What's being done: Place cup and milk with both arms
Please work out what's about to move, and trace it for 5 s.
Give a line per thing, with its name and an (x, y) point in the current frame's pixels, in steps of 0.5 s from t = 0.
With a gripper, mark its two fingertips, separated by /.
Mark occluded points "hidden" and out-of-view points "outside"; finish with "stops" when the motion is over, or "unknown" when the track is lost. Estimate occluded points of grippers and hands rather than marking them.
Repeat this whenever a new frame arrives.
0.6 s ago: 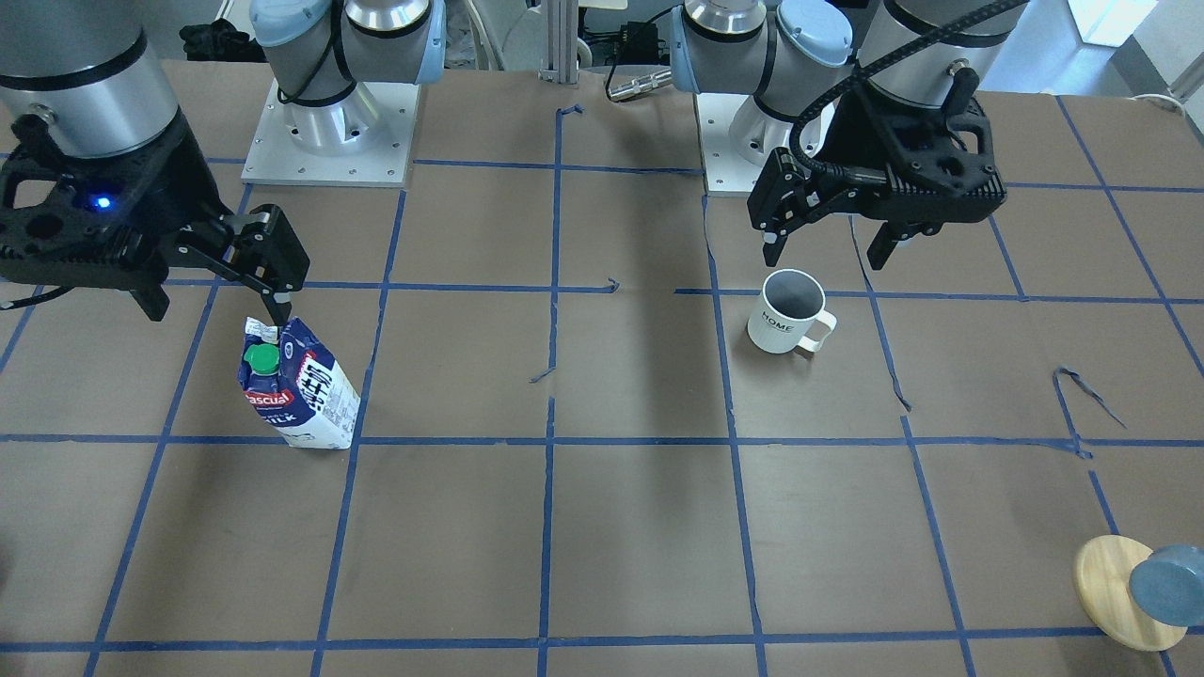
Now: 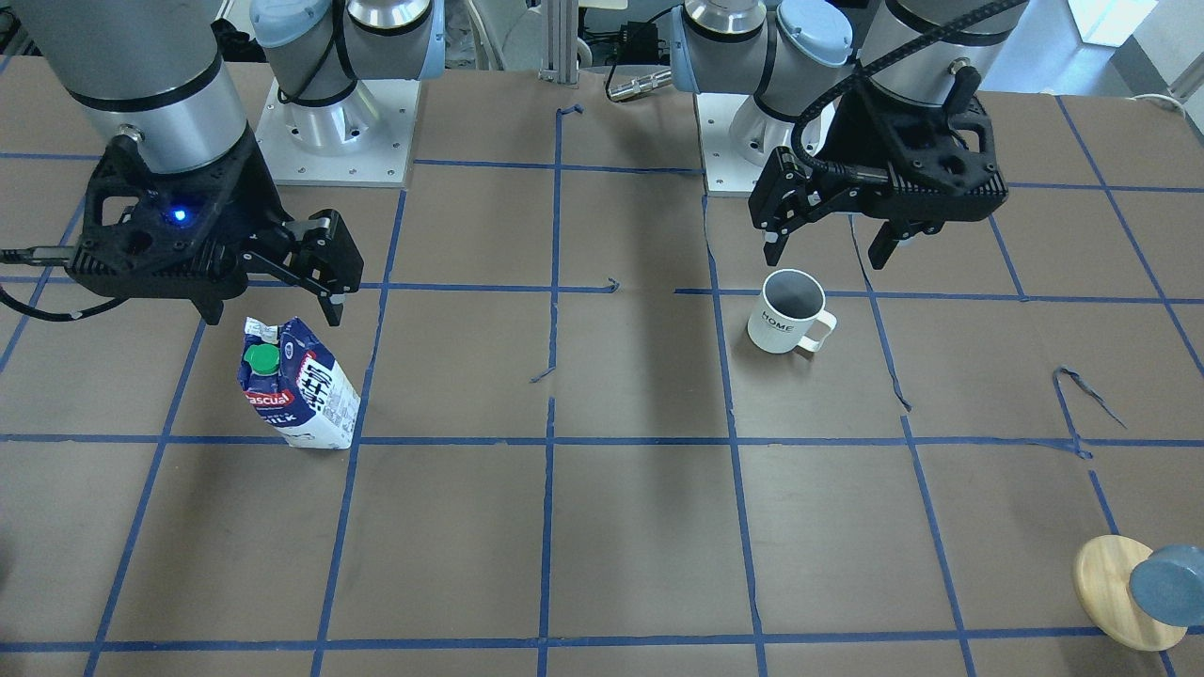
white mug: (790, 312) (790, 312) (790, 312) (790, 312) (790, 312) (790, 312) (790, 312) (782, 313) (757, 314) (707, 311) (640, 305)
robot's left gripper: (871, 260)/(775, 258) (870, 259)/(774, 258) (870, 259)/(774, 258) (869, 259)/(774, 257) (872, 258)/(776, 257) (838, 274)/(755, 274) (804, 283)/(737, 290) (775, 291)/(737, 295) (753, 301)/(750, 301) (634, 301)/(631, 302) (535, 287)/(533, 288)
robot's right gripper: (335, 318)/(226, 317) (340, 322)/(233, 322) (341, 322)/(234, 322) (339, 322)/(231, 321) (341, 321)/(234, 320) (342, 317)/(234, 317) (334, 321)/(227, 320) (286, 359)/(186, 356) (311, 389)/(228, 390) (319, 376)/(239, 376) (319, 369)/(242, 370)

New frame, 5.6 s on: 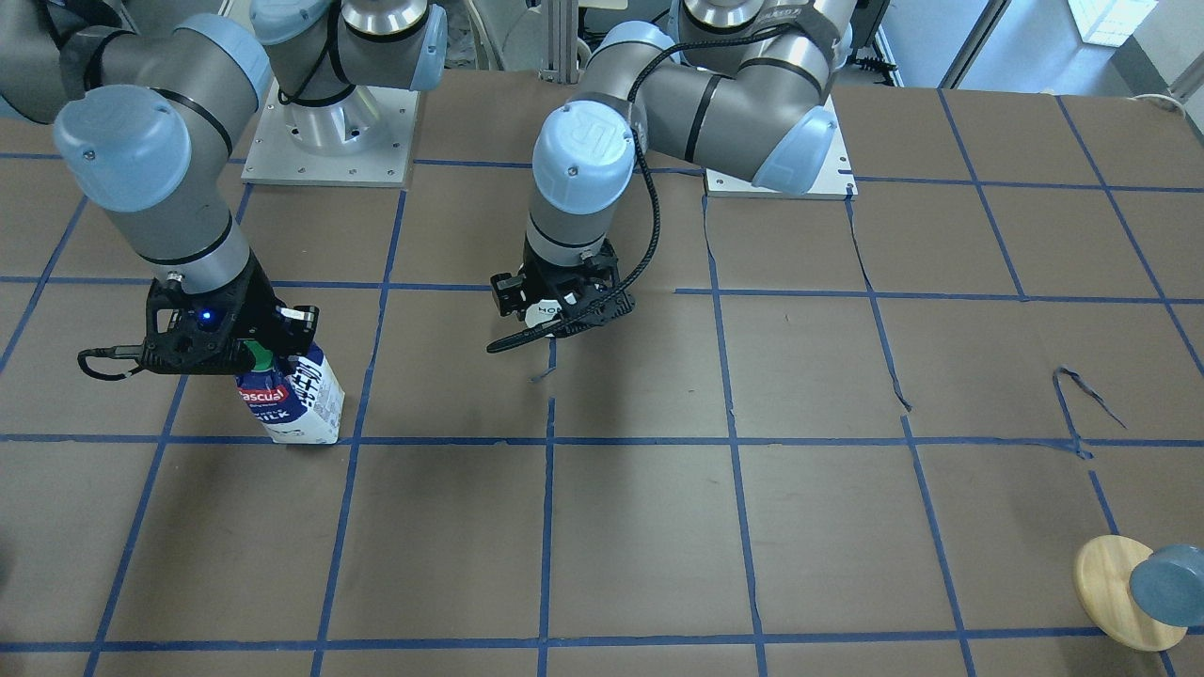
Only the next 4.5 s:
blue and white milk carton: (292, 387) (357, 353) (423, 318) (467, 296) (476, 292) (486, 288) stops
robot's left gripper: (570, 296)/(524, 313) (713, 287)/(635, 295) (783, 226)/(694, 220) (802, 216)/(711, 210) (806, 214)/(716, 208) (823, 216)/(731, 212) (831, 213)/(739, 211) stops
robot's right gripper: (297, 369)/(266, 369) (335, 351)/(308, 352) (442, 297)/(419, 297) (487, 268)/(466, 268) (501, 262)/(480, 263) (499, 262)/(477, 263) (508, 265)/(458, 268) (437, 269)/(343, 275) (315, 278)/(206, 283) (317, 276)/(210, 281)

